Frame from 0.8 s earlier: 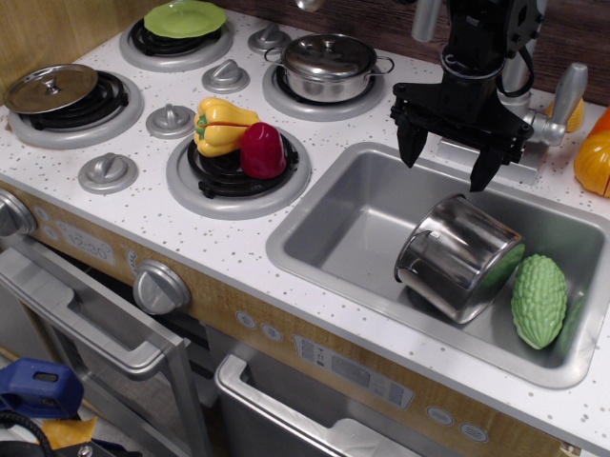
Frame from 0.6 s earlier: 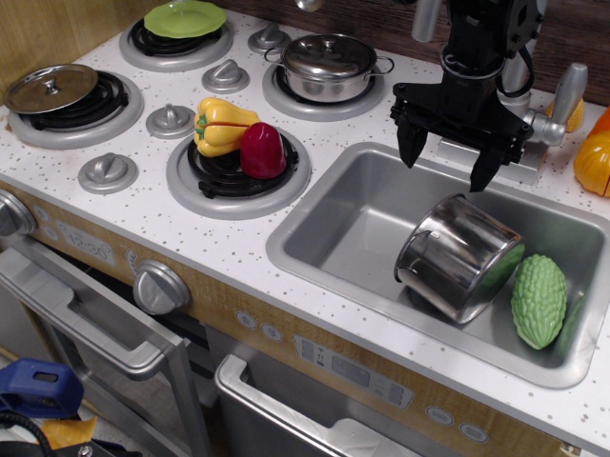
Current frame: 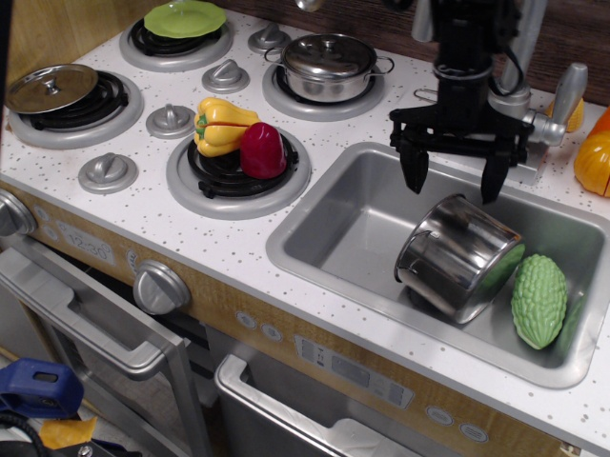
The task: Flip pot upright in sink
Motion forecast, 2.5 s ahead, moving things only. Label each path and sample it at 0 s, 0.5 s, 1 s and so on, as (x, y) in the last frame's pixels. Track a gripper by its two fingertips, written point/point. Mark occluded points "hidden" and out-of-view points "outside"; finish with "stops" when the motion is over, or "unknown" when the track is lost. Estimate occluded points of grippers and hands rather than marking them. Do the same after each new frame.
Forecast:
steel pot: (459, 258) (460, 260) (462, 270) (464, 280) (466, 290) (405, 248)
black gripper: (417, 193)/(487, 203) (422, 215)/(489, 218) (448, 229)/(501, 235) (474, 243)/(513, 252) (499, 257)/(524, 268) (445, 228)/(465, 240)

